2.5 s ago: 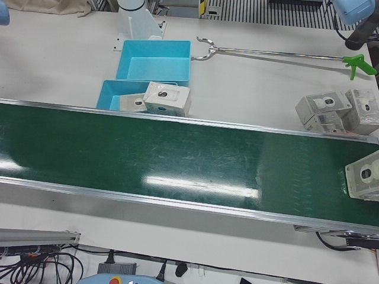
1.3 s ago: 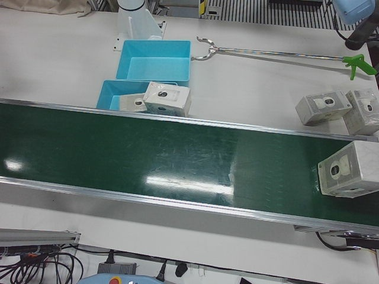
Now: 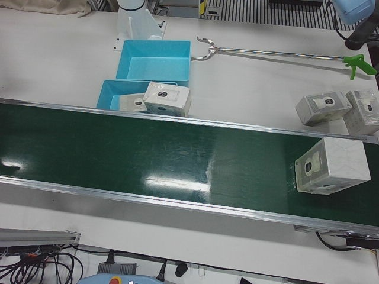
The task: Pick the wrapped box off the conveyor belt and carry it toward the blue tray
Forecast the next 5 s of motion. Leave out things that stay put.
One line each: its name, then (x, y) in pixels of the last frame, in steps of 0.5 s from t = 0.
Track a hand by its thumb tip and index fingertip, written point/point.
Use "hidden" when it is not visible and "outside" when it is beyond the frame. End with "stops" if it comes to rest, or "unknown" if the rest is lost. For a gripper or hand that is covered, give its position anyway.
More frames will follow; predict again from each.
white plastic-wrapped box: (332, 166) (318, 164) (304, 163) (289, 161) (276, 159) (263, 157) (250, 156) (237, 154) (224, 153) (212, 152) (199, 150)
white plastic-wrapped box: (323, 108) (323, 108) (323, 108) (323, 108) (353, 107) (378, 106) hidden hidden hidden hidden hidden

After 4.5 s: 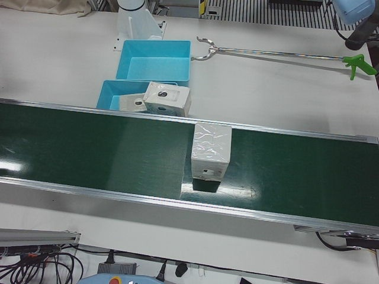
white plastic-wrapped box: (211, 151) (198, 150) (186, 149) (174, 148) (163, 146) (151, 145) (140, 144) (129, 142) (117, 141) (105, 140) (93, 138)

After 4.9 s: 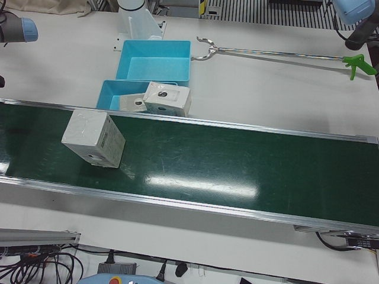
white plastic-wrapped box: (94, 138) (85, 137) (75, 136) (63, 135) (51, 133) (41, 132) (29, 131) (20, 130) (15, 125) (32, 96) (48, 68)
left black-and-white robot hand: outside outside outside outside (13, 106)/(1, 155) (16, 106)/(5, 154) (16, 106)/(6, 154) (16, 107)/(8, 155) (17, 103)/(13, 150) (20, 76)/(23, 112) (23, 50)/(32, 74)

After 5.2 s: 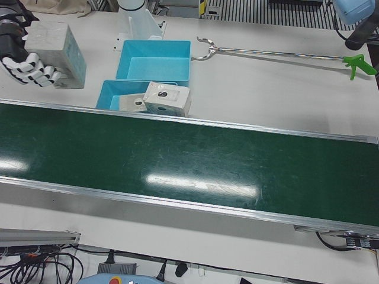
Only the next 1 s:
white plastic-wrapped box: (56, 55) (81, 64) (105, 72)
left black-and-white robot hand: (25, 37)/(37, 56) (56, 46)/(69, 70) (87, 54)/(101, 83)

